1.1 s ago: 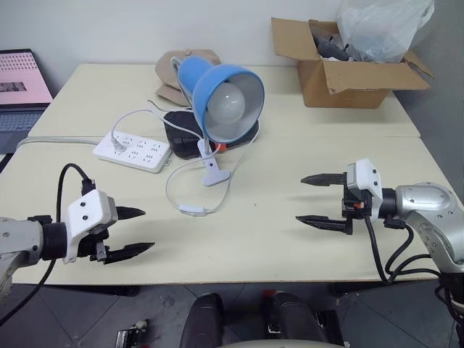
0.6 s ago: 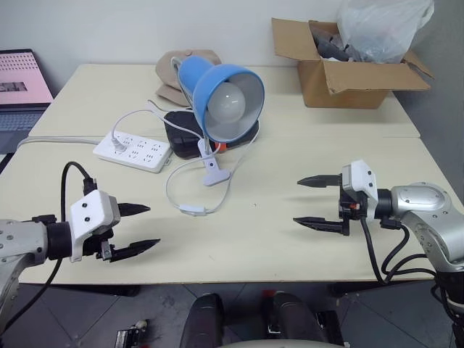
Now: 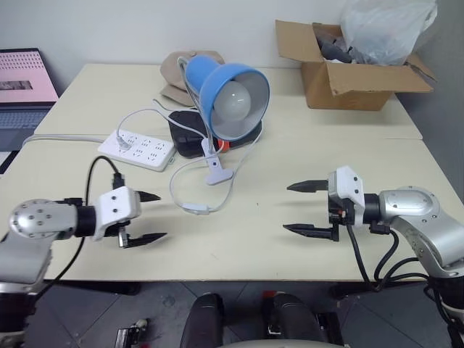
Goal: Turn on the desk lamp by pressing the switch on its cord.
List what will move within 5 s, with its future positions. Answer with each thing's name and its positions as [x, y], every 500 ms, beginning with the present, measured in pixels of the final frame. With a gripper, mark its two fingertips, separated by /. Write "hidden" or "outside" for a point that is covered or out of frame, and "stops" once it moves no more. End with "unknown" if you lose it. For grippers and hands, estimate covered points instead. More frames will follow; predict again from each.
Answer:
white inline cord switch: [196, 208] [196, 208] [199, 208] [219, 207] [243, 204] [248, 201] [253, 198] [254, 198] [256, 198] [262, 195] [266, 192]
left gripper: [161, 198]/[167, 233] [183, 197]/[185, 227] [191, 202]/[191, 219] [209, 205]/[210, 213] [233, 201]/[234, 209] [238, 198]/[239, 207] [242, 196]/[243, 204] [244, 195]/[245, 203] [245, 194]/[246, 203] [251, 190]/[252, 199] [256, 187]/[257, 196]
right gripper: [286, 188]/[283, 225] [285, 194]/[281, 232] [285, 195]/[281, 234] [288, 191]/[281, 229] [286, 186]/[278, 221] [272, 188]/[266, 216] [258, 190]/[254, 212] [257, 189]/[254, 207] [260, 182]/[256, 205] [285, 185]/[275, 215] [304, 194]/[290, 227]

